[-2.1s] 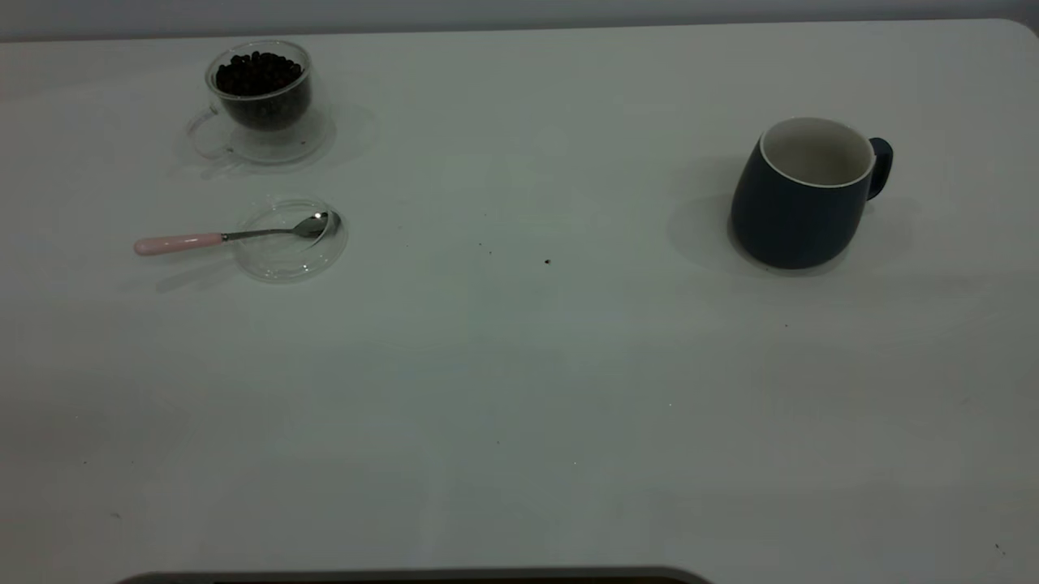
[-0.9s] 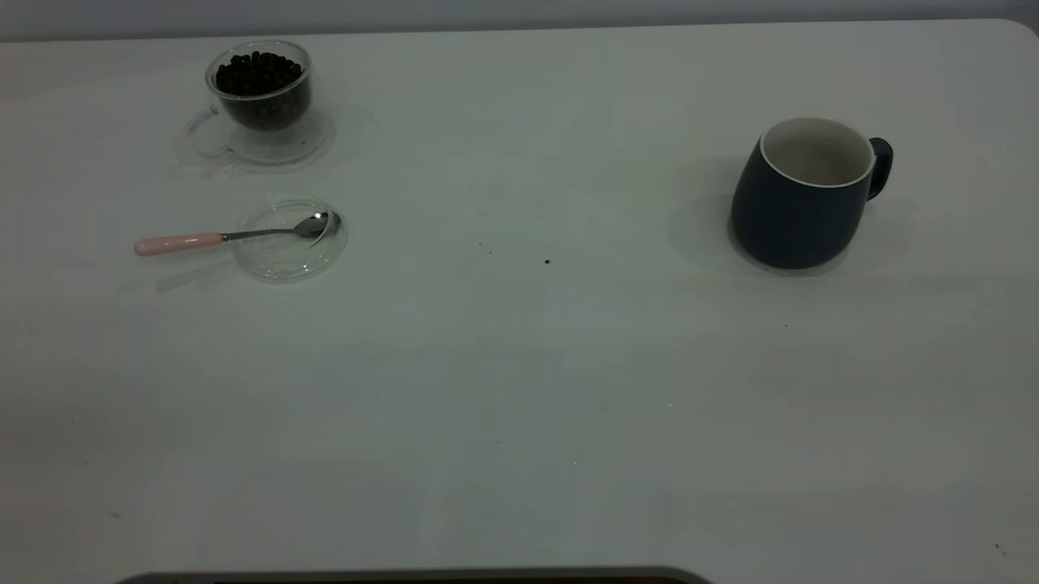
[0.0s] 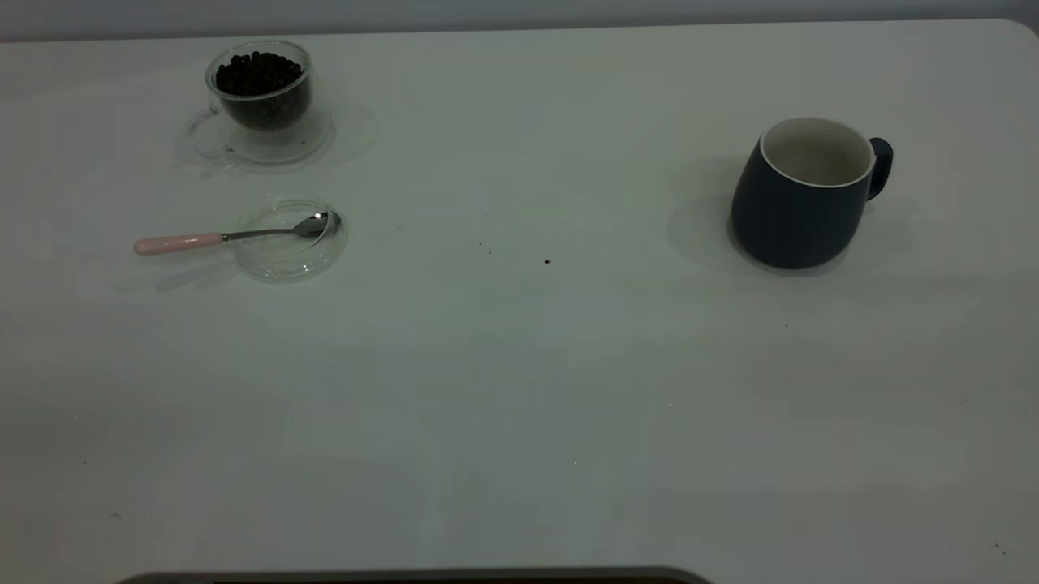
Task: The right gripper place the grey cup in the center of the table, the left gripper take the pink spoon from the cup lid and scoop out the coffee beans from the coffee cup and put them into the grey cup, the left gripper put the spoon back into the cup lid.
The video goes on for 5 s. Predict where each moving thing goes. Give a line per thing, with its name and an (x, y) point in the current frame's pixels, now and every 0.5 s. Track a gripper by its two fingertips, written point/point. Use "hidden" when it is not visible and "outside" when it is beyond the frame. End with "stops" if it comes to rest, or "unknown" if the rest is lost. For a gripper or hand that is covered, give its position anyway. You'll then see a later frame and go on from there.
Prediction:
dark grey mug: (807, 191) (807, 191) (807, 191) (807, 191) (804, 191) (759, 190) (611, 194) (523, 202) stops
robot's right gripper: outside outside outside (997, 217)/(1017, 167) (924, 232)/(926, 175) (831, 231)/(835, 173) (657, 226)/(679, 169) (548, 206)/(579, 148) outside outside outside

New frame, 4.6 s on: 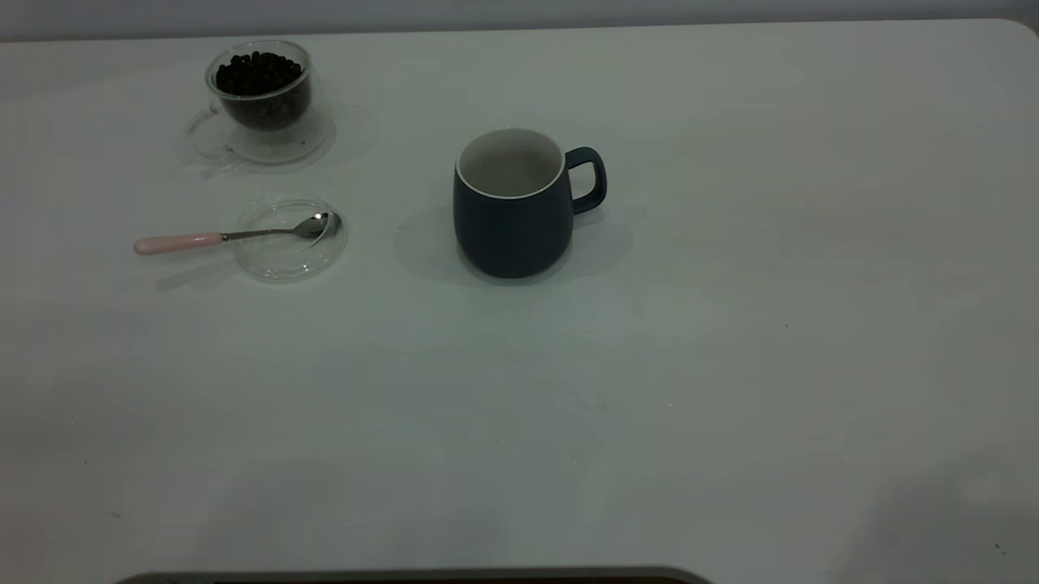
robot's left gripper: outside outside outside outside outside outside outside outside outside outside/(16, 166) (73, 257)/(96, 208)

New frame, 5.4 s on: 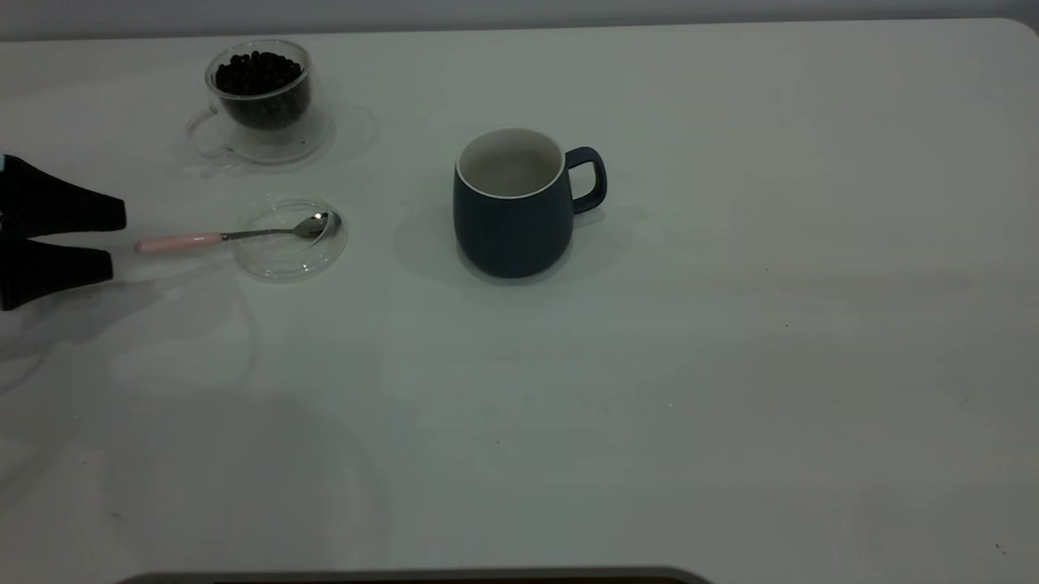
pink-handled spoon: (237, 235) (238, 234) (238, 232) (238, 231) (237, 229) (209, 214) (125, 81) (147, 45) (173, 43) (185, 50) (189, 66)
robot's left gripper: (109, 271)/(122, 221) (158, 272)/(170, 222) (182, 255)/(190, 220) (185, 241)/(187, 231) (178, 242)/(179, 232) (148, 240)/(148, 230) (41, 68)/(43, 57) (77, 23)/(81, 15) (106, 19)/(111, 14) (124, 33)/(129, 29) (133, 52)/(138, 47)

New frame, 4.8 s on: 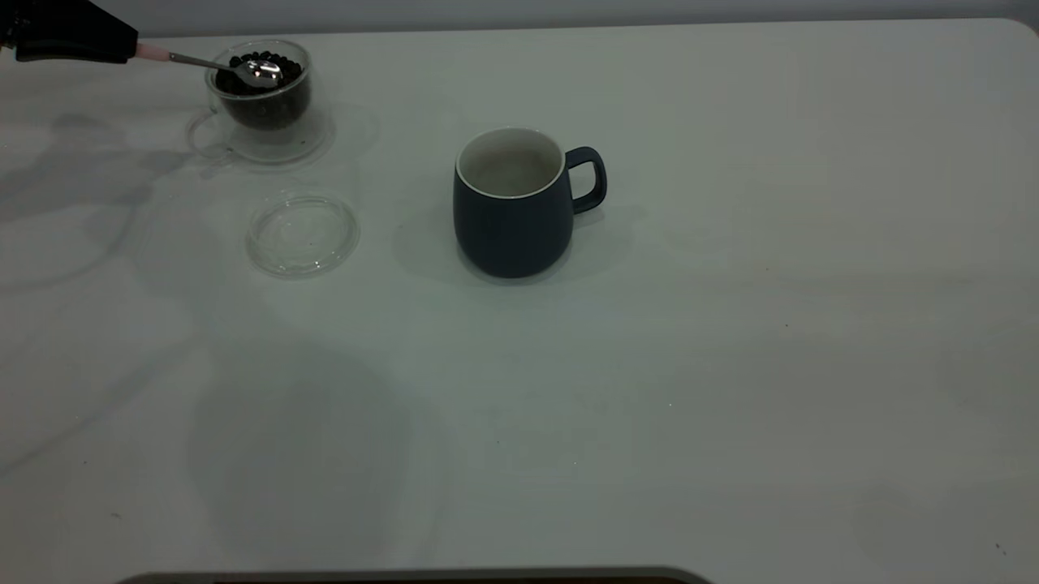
pink-handled spoon: (188, 60) (191, 74) (191, 79) (186, 77) (174, 66) (158, 50) (158, 44) (206, 42) (280, 40) (344, 32) (392, 53)
spoonful of coffee beans: (263, 83) (263, 83) (265, 86) (266, 86) (258, 71) (246, 50) (247, 42) (295, 42) (367, 44) (432, 42) (481, 69)
robot's left gripper: (130, 45)/(135, 40) (136, 64)/(141, 58) (137, 69)/(142, 61) (130, 65)/(133, 55) (115, 65)/(116, 54) (88, 56)/(89, 44) (92, 47)/(93, 35) (150, 42)/(151, 30) (229, 42)/(230, 30) (291, 18)/(293, 6) (343, 34)/(345, 22)

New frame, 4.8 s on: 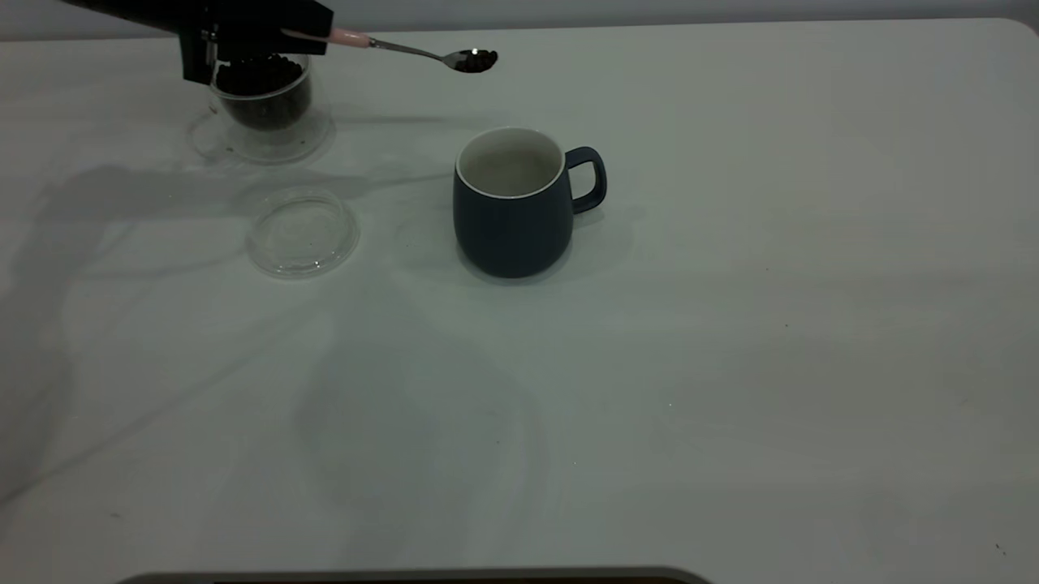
pink-handled spoon: (390, 47) (397, 66) (405, 85) (415, 90) (425, 95) (434, 100) (344, 58) (186, 110) (180, 156) (217, 193) (241, 218)
spoonful of coffee beans: (477, 62) (487, 84) (497, 105) hidden hidden hidden hidden hidden hidden hidden hidden
robot's left gripper: (333, 38)/(335, 27) (352, 55)/(355, 43) (344, 77)/(347, 66) (353, 86)/(356, 77) (362, 87)/(365, 82) (375, 82)/(377, 79) (272, 41)/(273, 34) (91, 99)/(92, 89) (88, 196)/(91, 185) (146, 214)/(149, 204) (191, 214)/(196, 205)

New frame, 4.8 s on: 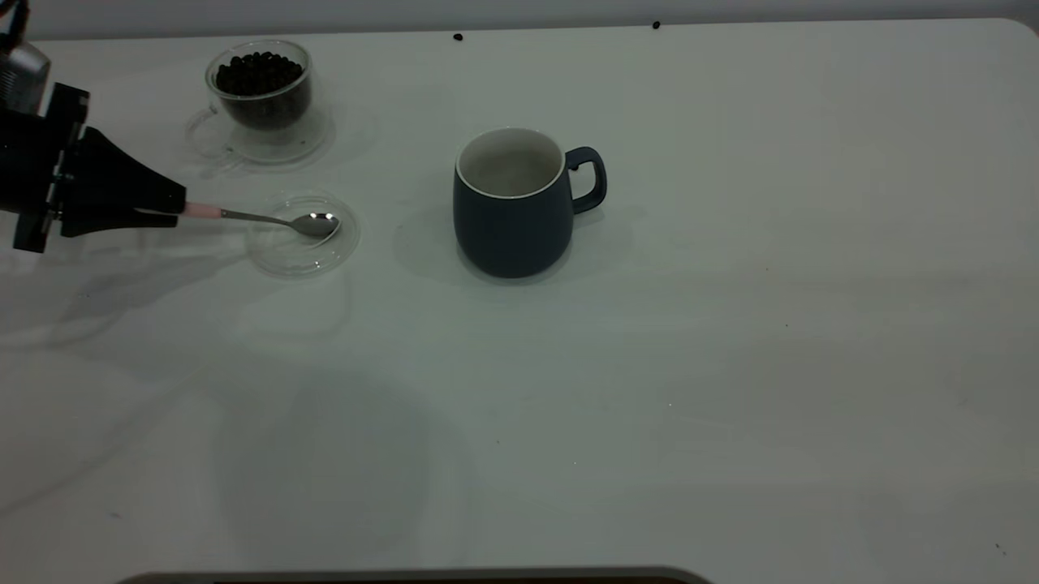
pink-handled spoon: (239, 216) (244, 222) (249, 228) stops
robot's left gripper: (179, 213)/(183, 204) (193, 214)/(198, 205) (181, 228)/(200, 201) (164, 230)/(191, 203) (84, 97)/(120, 79) outside outside outside outside outside outside

